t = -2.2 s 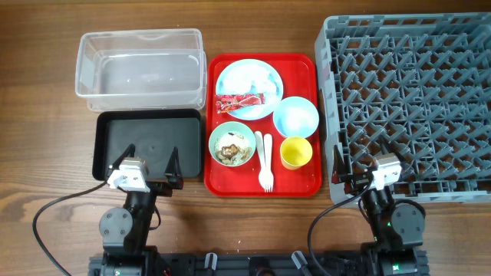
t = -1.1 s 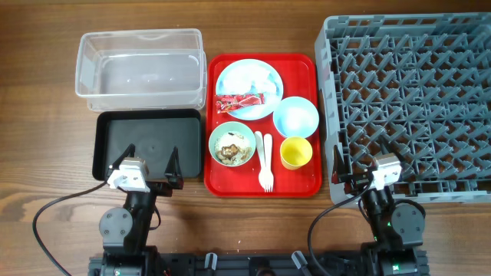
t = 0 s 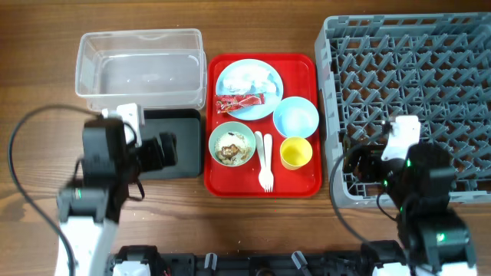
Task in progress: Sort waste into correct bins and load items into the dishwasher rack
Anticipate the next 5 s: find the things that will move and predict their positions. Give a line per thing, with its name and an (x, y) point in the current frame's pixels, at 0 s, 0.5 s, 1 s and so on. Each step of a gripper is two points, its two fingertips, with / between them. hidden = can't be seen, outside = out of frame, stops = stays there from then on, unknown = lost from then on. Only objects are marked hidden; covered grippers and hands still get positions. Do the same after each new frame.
large crumpled white napkin: (261, 79) (261, 79) (261, 79) hidden hidden (229, 82) (169, 77) (161, 81) stops
small crumpled white napkin: (237, 83) (237, 83) hidden hidden hidden hidden (238, 85) hidden (252, 81) (246, 67) (217, 70)
robot's left gripper: (135, 143)/(174, 138) (158, 90)/(196, 88) (234, 60)/(268, 67) (244, 71)/(271, 76) (269, 83)/(270, 83) (211, 41)/(212, 41) (168, 53)/(203, 48) (227, 76)/(259, 80) (241, 83)/(243, 84) (241, 76)/(241, 76) (162, 60)/(169, 58)

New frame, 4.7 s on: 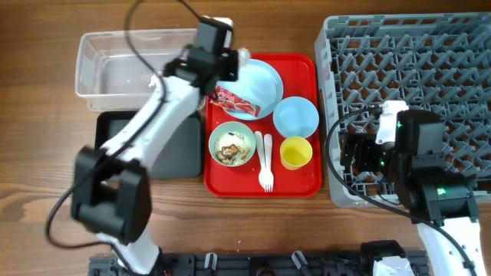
small crumpled white napkin: (242, 57) (200, 78) hidden (192, 84) stops
robot's left gripper: (227, 60)/(227, 60) (153, 77)/(186, 63) (221, 89)/(256, 79) (237, 103)/(264, 96) (250, 95)/(255, 94) (233, 98)/(255, 92) (228, 104)/(251, 98) (243, 97)/(243, 97) (221, 72)/(221, 72) (140, 68)/(152, 59) (183, 94)/(217, 80)

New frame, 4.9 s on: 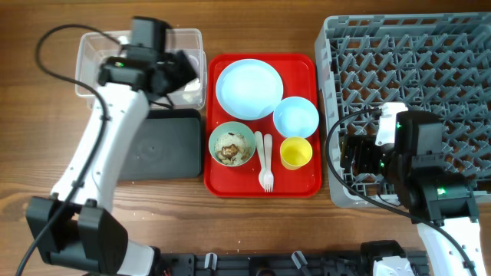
green bowl: (232, 143) (232, 143) (233, 140) (231, 138) (201, 135) (176, 136) (156, 130) (154, 127) (169, 128) (196, 132) (236, 139)
rice and food scraps: (232, 148) (232, 148) (233, 145) (232, 143) (201, 139) (170, 145) (146, 157) (146, 156) (146, 155) (144, 153) (141, 149)
robot's left gripper: (157, 91)/(192, 72) (242, 131)/(272, 129) (255, 135)/(263, 135) (253, 141)/(253, 141) (219, 122)/(219, 122) (192, 127)/(192, 127) (149, 119)/(149, 119) (148, 116)/(148, 116) (150, 115)/(150, 115) (214, 121)/(214, 121) (254, 140)/(256, 141)

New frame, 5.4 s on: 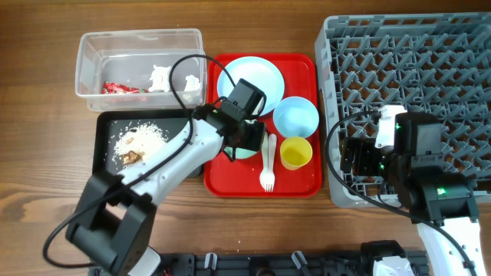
yellow cup: (295, 153) (294, 154) (281, 127) (269, 87) (280, 96) (282, 99) (280, 101) (340, 102) (430, 117) (472, 144) (469, 147)
robot's left gripper: (247, 135)/(265, 139) (273, 139)/(293, 147) (271, 151)/(271, 151) (260, 95)/(260, 95) (272, 106)/(272, 106) (272, 107)/(272, 107) (272, 108)/(273, 105) (230, 123)/(244, 114) (189, 119)/(210, 111) stops
robot's right gripper: (342, 146)/(384, 148) (345, 141)/(389, 143) (347, 144)/(391, 147) (292, 134)/(316, 127) (279, 115)/(281, 99) (279, 108)/(281, 97) (279, 108)/(281, 99) (300, 112)/(316, 113) (454, 110)/(478, 130) (465, 126)/outside (418, 75)/(450, 98)

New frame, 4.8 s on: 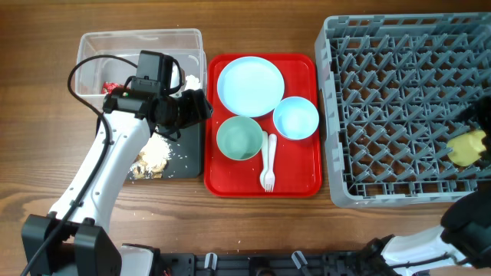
light blue bowl: (295, 117) (295, 117) (295, 117) (289, 122) (287, 121) (343, 77) (423, 17) hidden (459, 71) hidden (447, 76)
robot's left gripper: (187, 120)/(212, 110) (186, 120)/(212, 110) (186, 120)/(212, 110) (186, 120)/(212, 110) (186, 120)/(213, 110) (186, 120)/(213, 110) (185, 120)/(213, 109) (185, 120)/(213, 109) (185, 120)/(213, 109) (184, 121)/(214, 109) (142, 143)/(173, 119)
robot's right gripper: (455, 113)/(480, 147) (313, 84)/(350, 84) (284, 101)/(316, 99) (297, 120)/(312, 119) (305, 127)/(306, 127) (363, 59)/(364, 59) outside outside (442, 74)/(461, 76) (354, 61)/(389, 63) (249, 126)/(276, 121)

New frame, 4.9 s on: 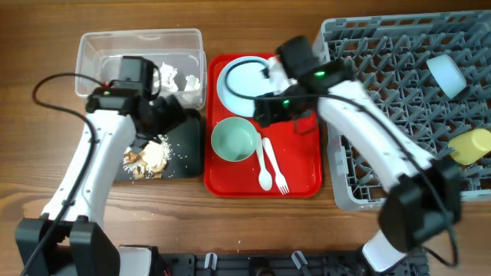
green bowl: (234, 139) (254, 119) (345, 41) (468, 12) (441, 39) (412, 60) (404, 65) (400, 67) (400, 67) hidden (400, 67)
light blue plate: (251, 87) (251, 86) (251, 85) (251, 85) (251, 85) (251, 85) (251, 85) (251, 85) (254, 92) (276, 64) (372, 35)
robot's left gripper: (151, 140)/(183, 119) (136, 145)/(166, 120) stops
robot's right gripper: (257, 119)/(285, 113) (261, 134)/(261, 134) (387, 29)/(388, 29) (479, 11)/(480, 11) (452, 30)/(452, 30) (404, 58)/(427, 50) (303, 50)/(337, 44) (269, 92)/(289, 95) (287, 102)/(289, 102) (296, 85)/(296, 85) (423, 14)/(423, 14)

